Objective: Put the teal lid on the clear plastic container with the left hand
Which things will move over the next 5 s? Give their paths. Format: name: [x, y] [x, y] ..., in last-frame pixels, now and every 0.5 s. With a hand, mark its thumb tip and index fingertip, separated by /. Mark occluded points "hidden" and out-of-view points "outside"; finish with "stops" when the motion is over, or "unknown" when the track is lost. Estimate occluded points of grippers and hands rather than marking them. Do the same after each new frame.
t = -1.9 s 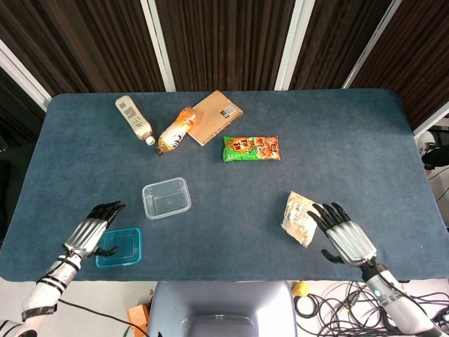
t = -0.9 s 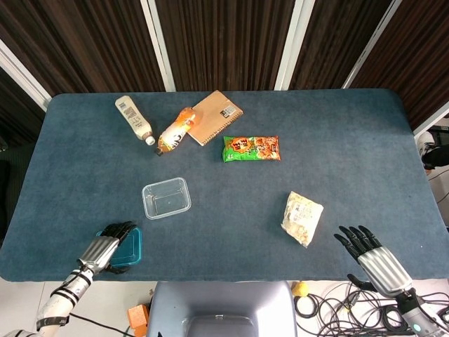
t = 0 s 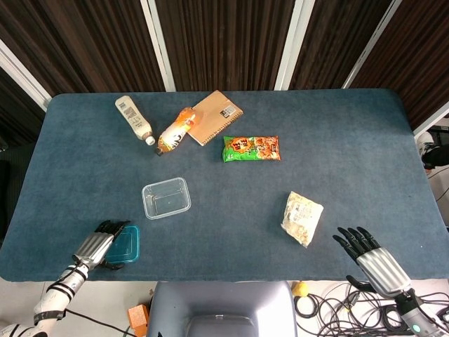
teal plastic lid: [116, 246] [113, 245] [106, 238] [121, 211] [170, 196] [172, 192] [168, 194] [166, 195] stops
left robot hand: [123, 265]/[130, 222] [120, 265]/[127, 225] [113, 258]/[118, 224] [130, 232]/[130, 196] [179, 216]/[177, 183] [183, 209]/[180, 178] [179, 211]/[177, 177] [176, 212]/[173, 174] stops

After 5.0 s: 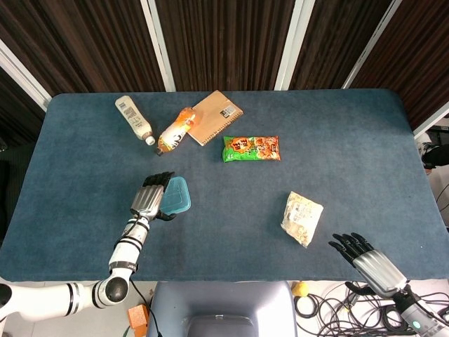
left robot hand: [175, 214]/[175, 172] [178, 209]/[182, 173] [171, 213]/[179, 184] [170, 216]/[179, 188] [159, 208]/[168, 181] [147, 208]/[154, 181] [148, 209]/[157, 183] [151, 209]/[160, 183] [152, 212]/[163, 186] [150, 223]/[162, 197] [152, 226]/[163, 200]

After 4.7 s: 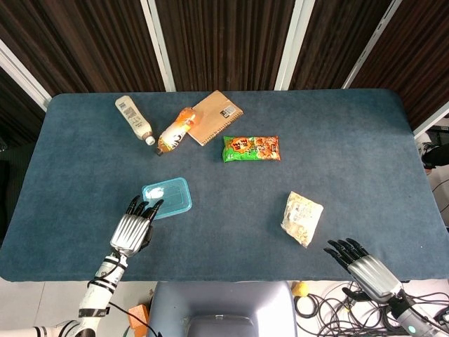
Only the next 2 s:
left robot hand: [152, 226]/[163, 200] [152, 226]/[163, 200] [153, 227]/[164, 201] [144, 232]/[154, 203] [106, 254]/[109, 218]
right robot hand: [342, 288]/[323, 249] [343, 288]/[324, 249] [343, 288]/[324, 248] [347, 284]/[331, 244] [365, 271]/[356, 229]

